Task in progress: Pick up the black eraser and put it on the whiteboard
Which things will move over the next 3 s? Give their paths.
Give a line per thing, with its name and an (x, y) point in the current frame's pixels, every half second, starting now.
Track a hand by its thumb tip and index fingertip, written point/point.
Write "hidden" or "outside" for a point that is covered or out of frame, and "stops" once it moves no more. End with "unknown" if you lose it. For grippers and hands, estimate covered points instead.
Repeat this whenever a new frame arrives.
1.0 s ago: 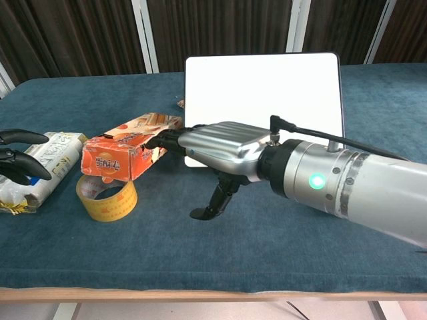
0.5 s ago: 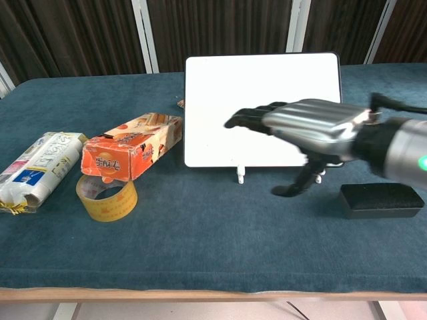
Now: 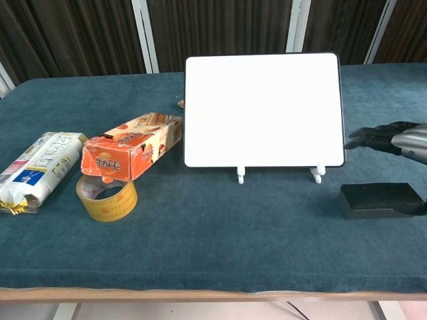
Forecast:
black eraser: (382, 201) (382, 201) (383, 200) (357, 167) (310, 117) (288, 103) (279, 98)
right robot hand: (395, 209)/(345, 147) (393, 226)/(360, 187) (384, 219)/(358, 186) (355, 184)/(335, 154) (309, 132)/(294, 105) (289, 117)/(275, 91) (285, 113)/(261, 69)

